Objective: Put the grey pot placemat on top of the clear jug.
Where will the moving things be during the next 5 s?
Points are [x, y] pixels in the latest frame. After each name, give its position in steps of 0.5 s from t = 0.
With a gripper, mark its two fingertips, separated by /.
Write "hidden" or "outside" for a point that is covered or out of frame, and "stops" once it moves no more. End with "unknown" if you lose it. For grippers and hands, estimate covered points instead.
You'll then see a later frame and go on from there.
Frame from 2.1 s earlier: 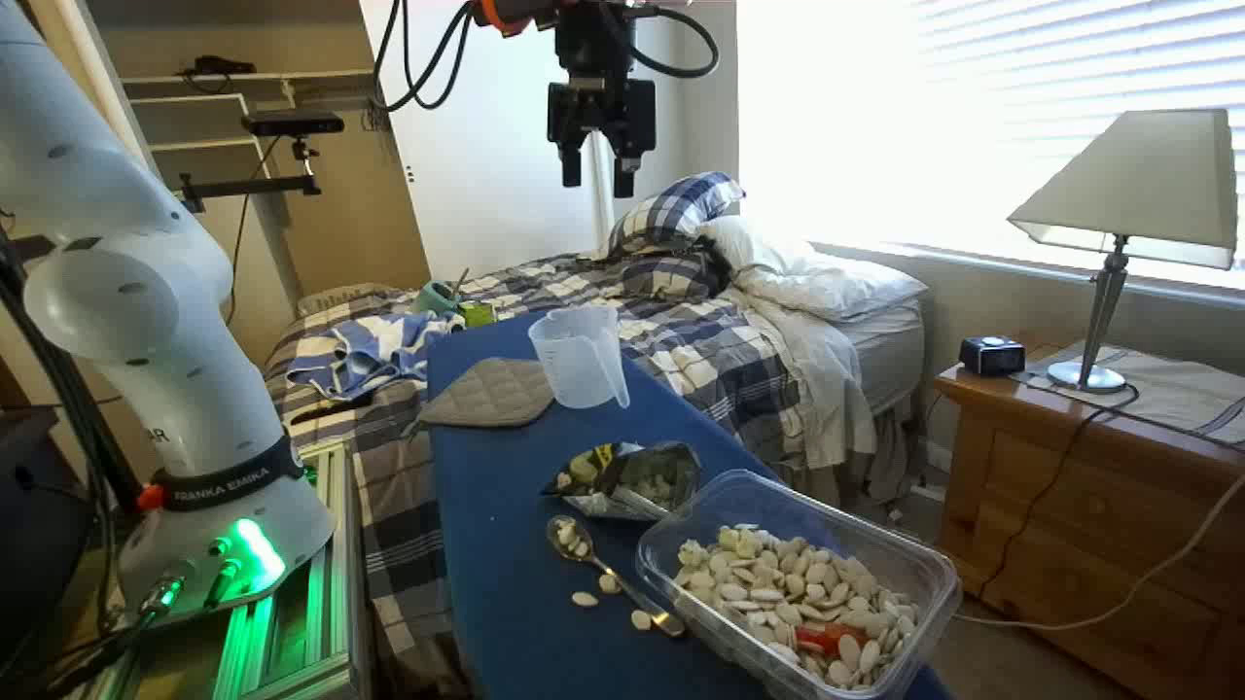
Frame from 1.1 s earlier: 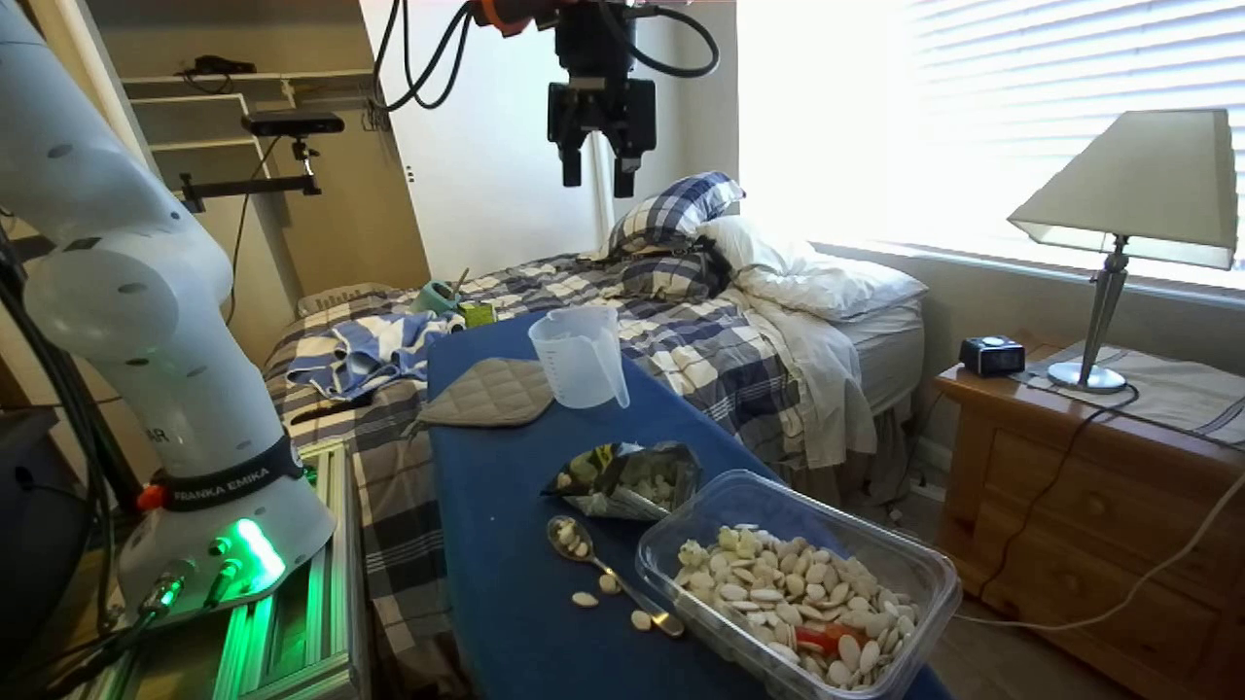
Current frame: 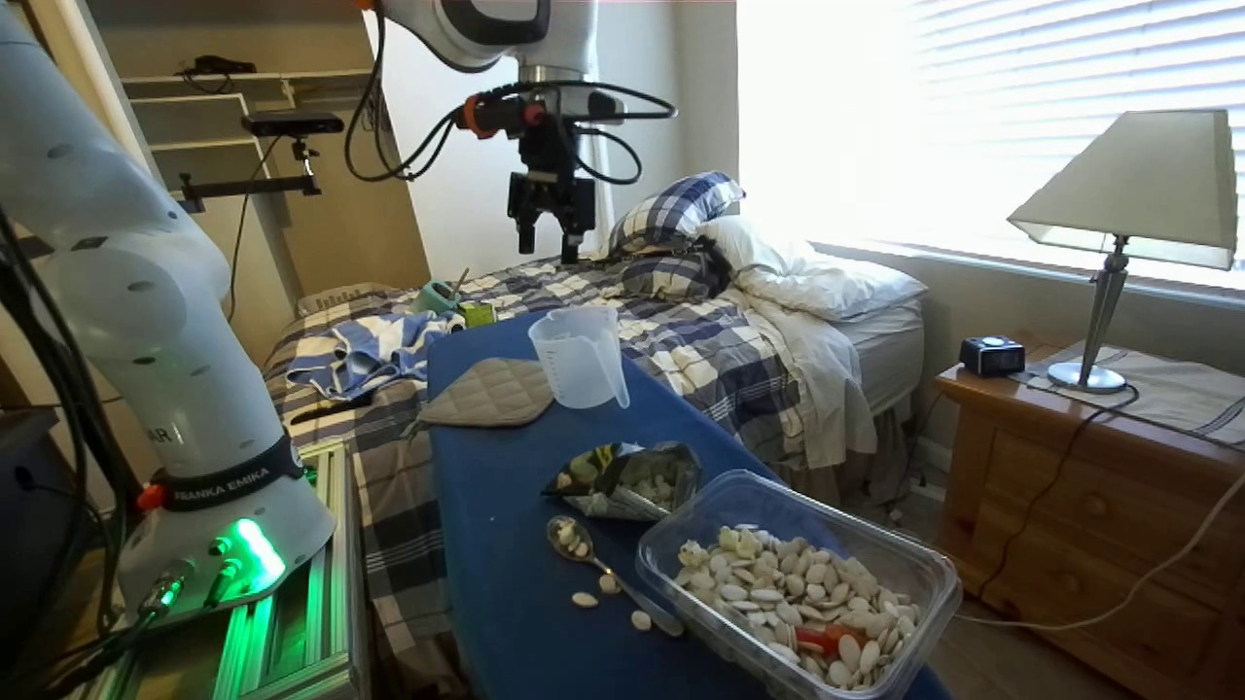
gripper: [568, 263]/[529, 254] [525, 262]/[491, 258] [510, 275]/[477, 270] [477, 317]/[446, 317] [500, 329]/[471, 337] [499, 333]/[469, 341] [496, 348]/[467, 353] [497, 354]/[470, 360] [498, 362]/[478, 367] [493, 365]/[487, 366] [498, 355]/[496, 356]

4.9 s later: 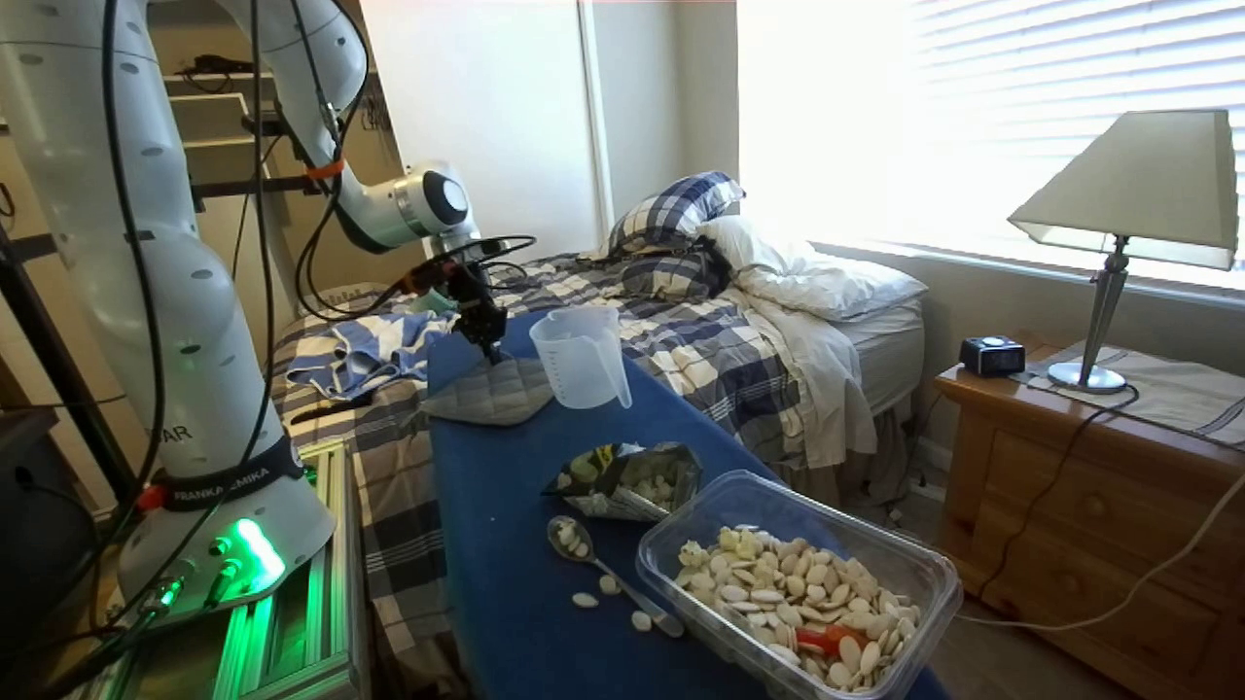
grey quilted pot placemat: [496, 391] [499, 363] [502, 343] [514, 315] [533, 264] [546, 217] [542, 207] [537, 212] [541, 222] [557, 238] [568, 250]
gripper: [497, 360]/[493, 361] [501, 321]/[498, 322] [495, 283]/[492, 285] [500, 266]/[497, 268] [512, 208]/[509, 212] [522, 156]/[519, 161] [516, 147]/[514, 152] [515, 148]/[512, 154] [516, 156]/[513, 162] [537, 172]/[534, 178] [543, 184]/[540, 190]

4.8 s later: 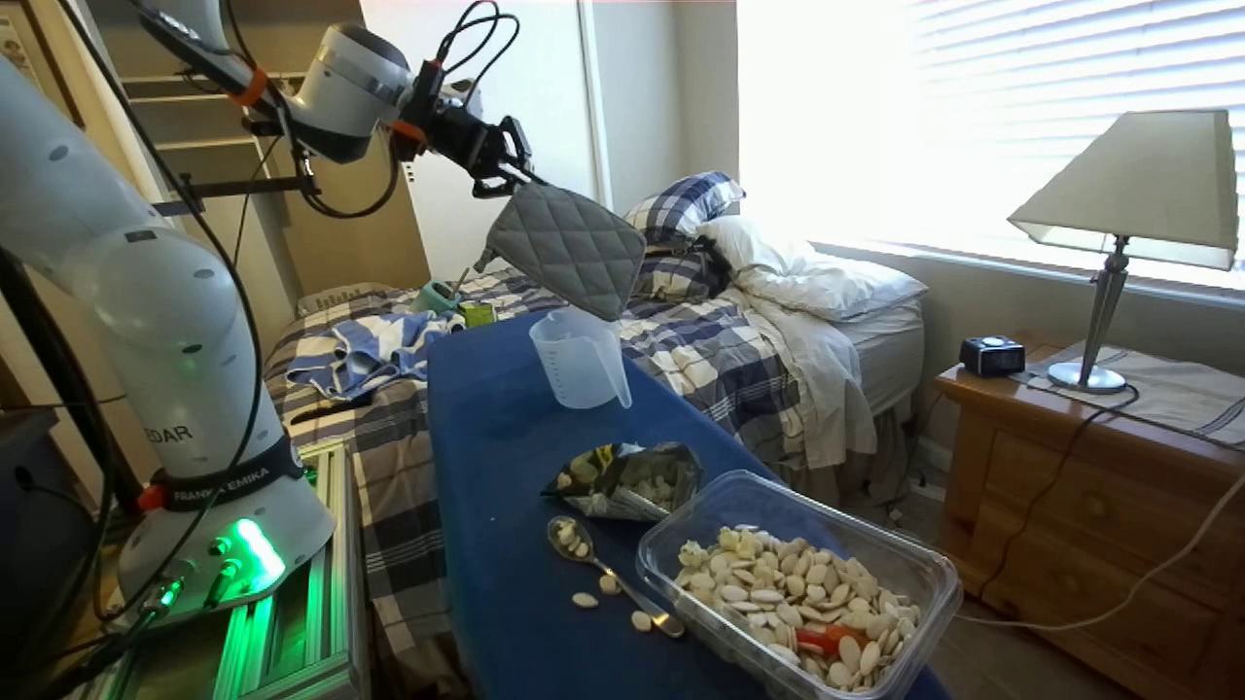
grey quilted pot placemat: [568, 249] [568, 253] [567, 259] [566, 265] [566, 273] [567, 282] [565, 292] [569, 297] [570, 300] [568, 309] [564, 317]
gripper: [543, 182]/[540, 188] [543, 186]/[540, 192] [541, 198]/[538, 204] [540, 203]/[537, 209] [538, 217]/[535, 223] [535, 232]/[532, 237] [531, 247]/[529, 251] [536, 254]/[533, 258] [536, 260]/[534, 264] [536, 265]/[531, 272] [541, 252]/[521, 279]

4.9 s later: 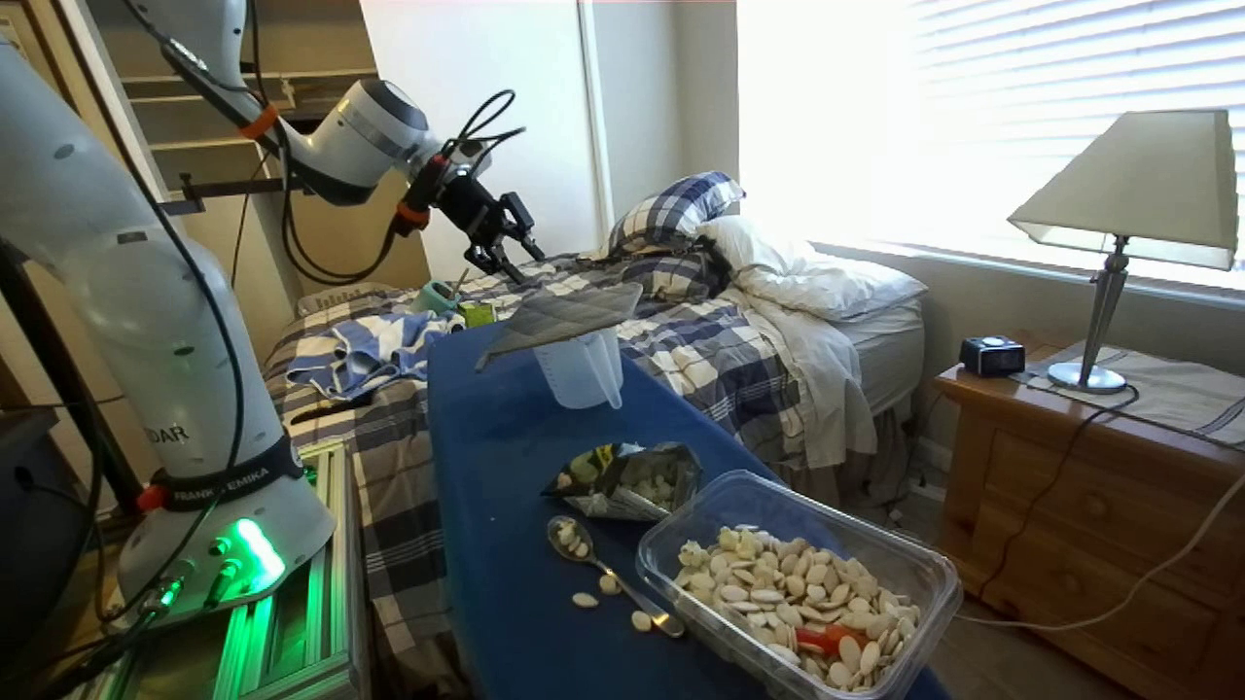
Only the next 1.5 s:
gripper: [540, 256]/[524, 278] [543, 228]/[517, 264] [531, 185]/[512, 217] [505, 184]/[497, 203]

